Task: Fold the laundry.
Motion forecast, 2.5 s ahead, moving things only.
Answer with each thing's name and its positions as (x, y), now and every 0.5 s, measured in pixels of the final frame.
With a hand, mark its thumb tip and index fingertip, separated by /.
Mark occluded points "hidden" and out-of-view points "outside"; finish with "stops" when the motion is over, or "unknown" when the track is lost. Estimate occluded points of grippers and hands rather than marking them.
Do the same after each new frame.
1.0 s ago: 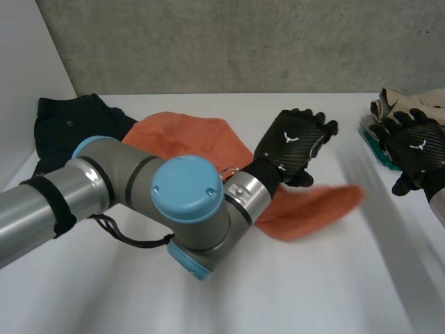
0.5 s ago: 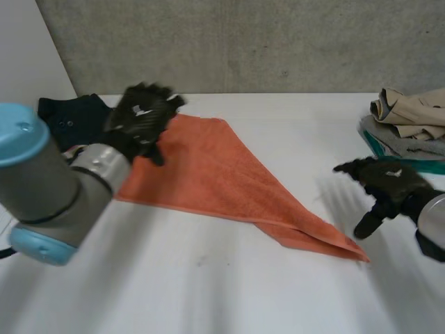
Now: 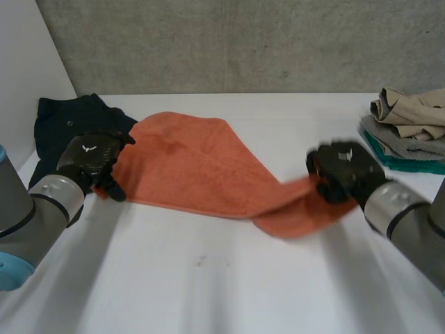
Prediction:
orange towel: (211, 175) (254, 120) (274, 131) (254, 146) (239, 151) (243, 148)
left robot hand: (121, 198)/(133, 141) (140, 221)/(148, 168) (91, 125)/(92, 97) (91, 88)/(93, 72) (112, 118)/(117, 100) (125, 167)/(130, 143)
right robot hand: (323, 191)/(311, 174) (296, 29)/(284, 12) (397, 29)/(390, 6) (409, 68)/(400, 46) (381, 124)/(368, 103) (367, 174)/(352, 151)

